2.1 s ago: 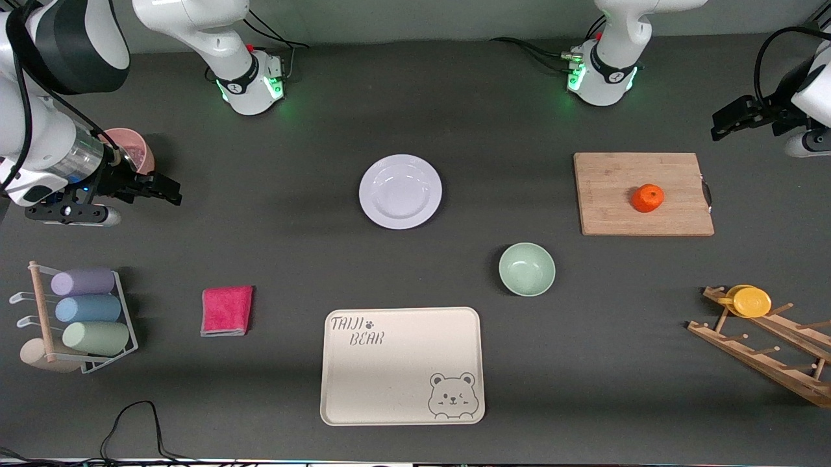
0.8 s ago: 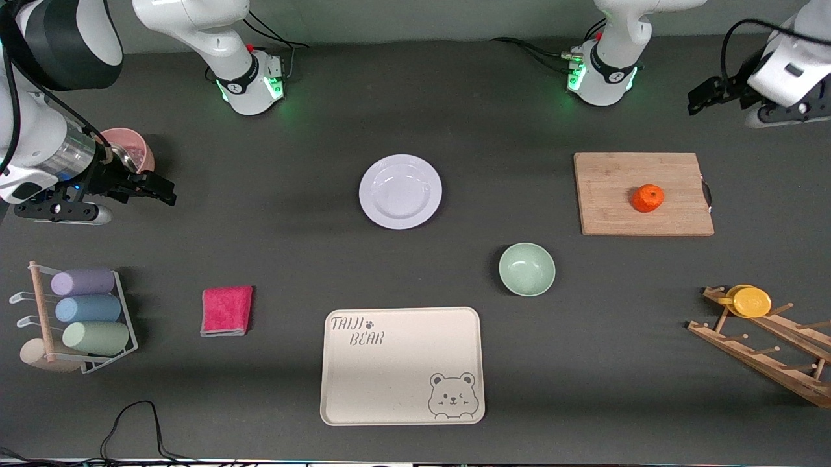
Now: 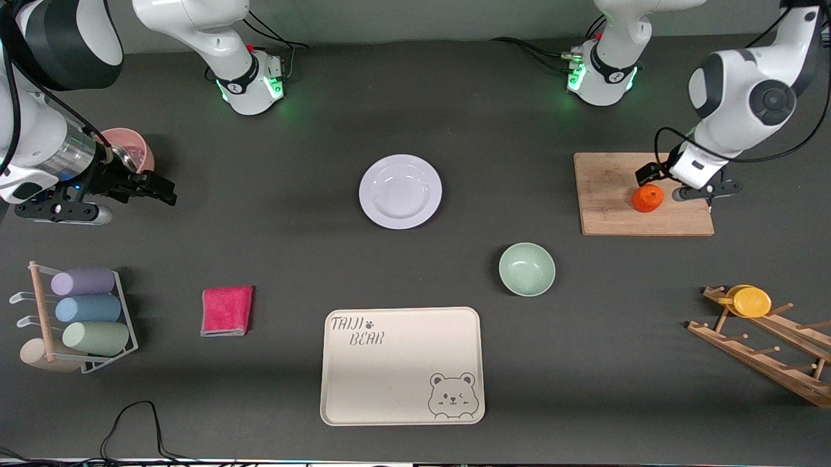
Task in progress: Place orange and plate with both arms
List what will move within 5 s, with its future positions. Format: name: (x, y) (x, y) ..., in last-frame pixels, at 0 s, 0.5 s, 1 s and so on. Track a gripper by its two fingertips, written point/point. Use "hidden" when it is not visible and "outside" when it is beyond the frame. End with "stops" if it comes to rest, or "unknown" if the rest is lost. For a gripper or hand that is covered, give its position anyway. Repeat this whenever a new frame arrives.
orange: (648, 197) (646, 199) (644, 200) (651, 193) (674, 164) (700, 128) (628, 133) (512, 145) (427, 155) (405, 160) hidden
robot's left gripper: (641, 184)/(676, 179) (629, 203)/(662, 199) (630, 203)/(659, 200) (638, 206)/(663, 204) (651, 167)/(684, 162) (683, 128)/(722, 122) (626, 135)/(661, 130) (477, 154)/(506, 144) (409, 157)/(434, 147) (392, 171)/(413, 162) (388, 177)/(409, 167)
robot's right gripper: (129, 199)/(173, 201) (127, 209)/(171, 211) (198, 229)/(236, 230) (252, 233)/(288, 235) (259, 230)/(291, 234) (258, 231)/(288, 233) (256, 231)/(285, 233) (246, 233)/(274, 233) (252, 232)/(278, 232) stops

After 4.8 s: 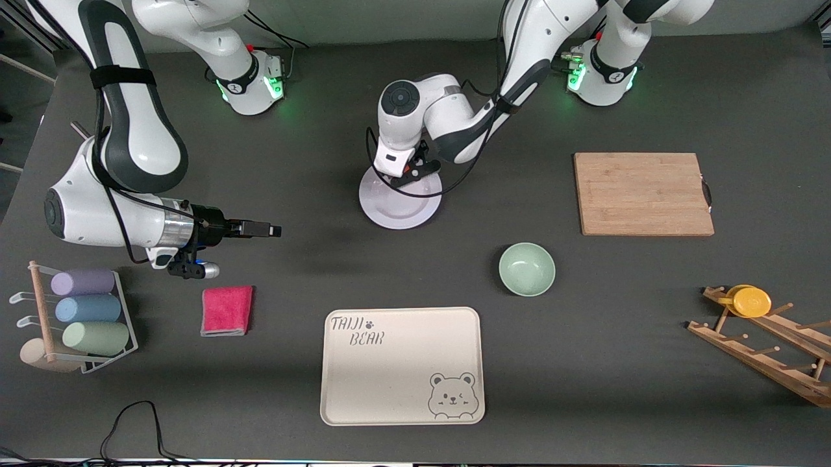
robot's left gripper: (388, 174)/(410, 164) (386, 186)/(407, 177) (380, 191)/(409, 178) (407, 205)/(438, 190) (498, 214)/(540, 203) (619, 216)/(667, 211) (722, 199)/(773, 193) (738, 190)/(794, 184) (717, 193)/(773, 189) (704, 207)/(756, 204) (705, 208)/(758, 205)
robot's right gripper: (254, 231)/(280, 232) (262, 231)/(285, 232) (265, 232)/(288, 235) (264, 233)/(286, 235) (264, 233)/(286, 235) (269, 240)/(293, 240) (288, 236)/(306, 230) (310, 225)/(324, 215) (336, 216)/(349, 204) (348, 214)/(362, 202) (354, 209)/(368, 198)

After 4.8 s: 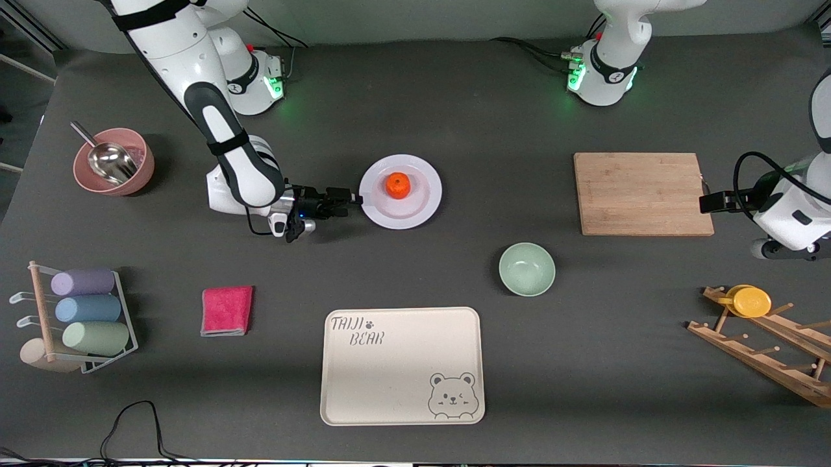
orange: (397, 185) (397, 185) (397, 185) (397, 185) (399, 191) (401, 195) (403, 199) (407, 215) (411, 240) (414, 268) (419, 297)
pale lavender plate: (400, 191) (400, 191) (400, 191) (401, 192) (402, 198) (404, 202) (405, 206) (402, 223) (401, 248) (403, 277) (407, 308)
robot's left gripper: (705, 208)/(757, 205) (707, 208)/(759, 205) (715, 208)/(768, 204) (719, 207)/(772, 203) (722, 207)/(774, 203) (721, 207)/(774, 203) (720, 207)/(773, 203) (714, 208)/(767, 205) stops
robot's right gripper: (348, 211)/(362, 200) (359, 207)/(373, 195) (368, 205)/(372, 201) (370, 204)/(372, 202) (371, 206)/(373, 205) (373, 211)/(374, 210) (373, 212)/(374, 211) (367, 231)/(368, 230) (365, 247)/(365, 246) (358, 278)/(358, 278) (365, 311)/(365, 311)

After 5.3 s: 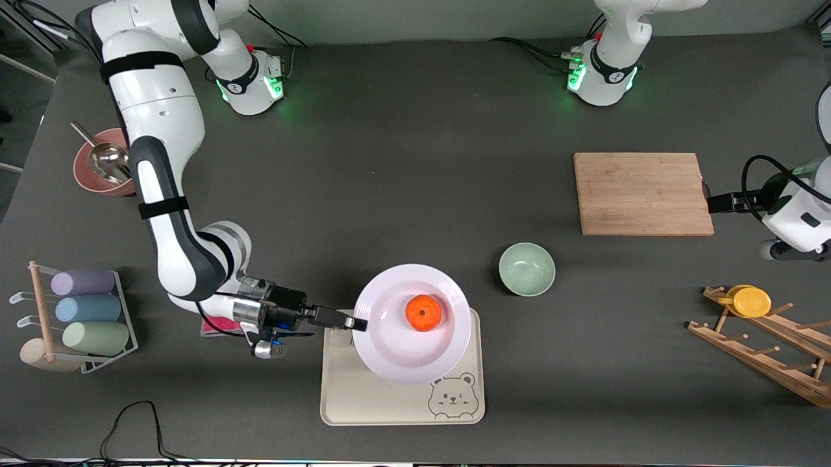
orange: (423, 313) (417, 344) (413, 354) (411, 351) stops
pale lavender plate: (412, 324) (405, 354) (402, 363) (400, 360) stops
robot's right gripper: (369, 326)/(368, 326) (363, 354)/(363, 354) (362, 365)/(362, 365) (364, 358)/(364, 358) stops

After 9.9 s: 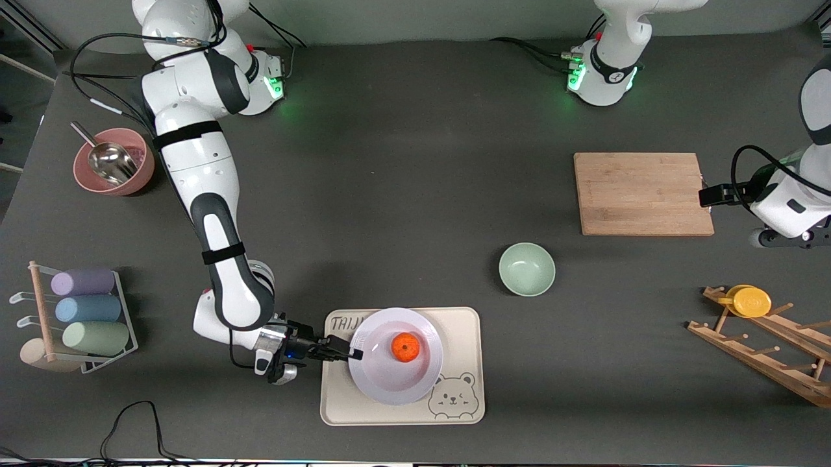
robot's right gripper: (356, 359)/(363, 356) (349, 361)/(364, 353) (346, 361)/(363, 352) (346, 361)/(362, 352) (342, 362)/(360, 352) (340, 364)/(358, 354) (332, 368)/(353, 357) (317, 363)/(340, 352) (288, 353)/(313, 340) (259, 341)/(291, 331) (216, 323)/(252, 316)

